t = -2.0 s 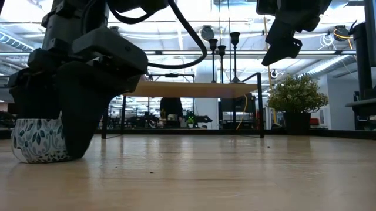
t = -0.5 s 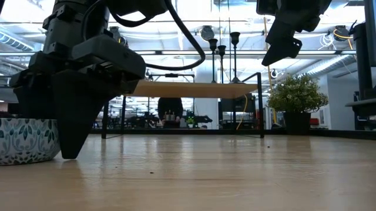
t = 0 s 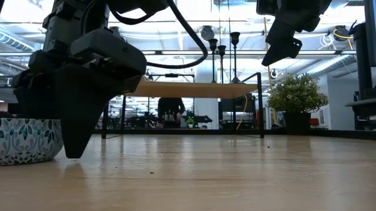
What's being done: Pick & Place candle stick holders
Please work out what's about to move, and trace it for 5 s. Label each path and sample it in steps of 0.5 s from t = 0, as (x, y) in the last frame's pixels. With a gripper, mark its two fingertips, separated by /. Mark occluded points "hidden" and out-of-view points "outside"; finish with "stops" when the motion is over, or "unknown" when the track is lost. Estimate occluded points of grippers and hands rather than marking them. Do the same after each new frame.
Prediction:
white leaf-patterned candle holder: (25, 141) (25, 141) (25, 141) (26, 141) (37, 133) (95, 91) (153, 49) (160, 54) (160, 72) (157, 76) (155, 79)
robot's left gripper: (48, 158)/(78, 159) (23, 158)/(57, 162) (1, 160)/(36, 167) outside/(26, 168) (4, 161)/(32, 167) (74, 126)/(99, 122) (144, 63)/(162, 58) (154, 60)/(168, 59) (157, 76)/(170, 76) (154, 82)/(166, 84) (151, 82)/(163, 84)
robot's right gripper: (265, 45)/(264, 66) (265, 45)/(264, 66) (265, 45)/(264, 66) (265, 45)/(264, 66) (264, 45)/(264, 66) (264, 45)/(264, 66) (265, 45)/(263, 66) (265, 45)/(263, 66) (262, 44)/(263, 66) (259, 41)/(262, 64) (259, 41)/(262, 64)

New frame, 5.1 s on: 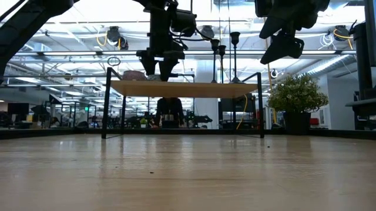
robot's left gripper: (151, 81)/(163, 84) (149, 81)/(160, 84) (148, 70)/(161, 70) (137, 29)/(150, 25) (118, 32)/(128, 21) (102, 48)/(106, 28) (87, 84)/(96, 69) (97, 60)/(96, 41) (97, 70)/(87, 49) (97, 71)/(87, 51) (97, 75)/(86, 58)
robot's right gripper: (259, 41)/(262, 64) (259, 41)/(262, 64) (259, 40)/(262, 64) (267, 48)/(267, 68) (281, 56)/(277, 70) (305, 47)/(299, 65) (318, 41)/(311, 63) (321, 40)/(311, 62) (319, 19)/(305, 43) (320, 56)/(306, 76) (329, 60)/(309, 75)

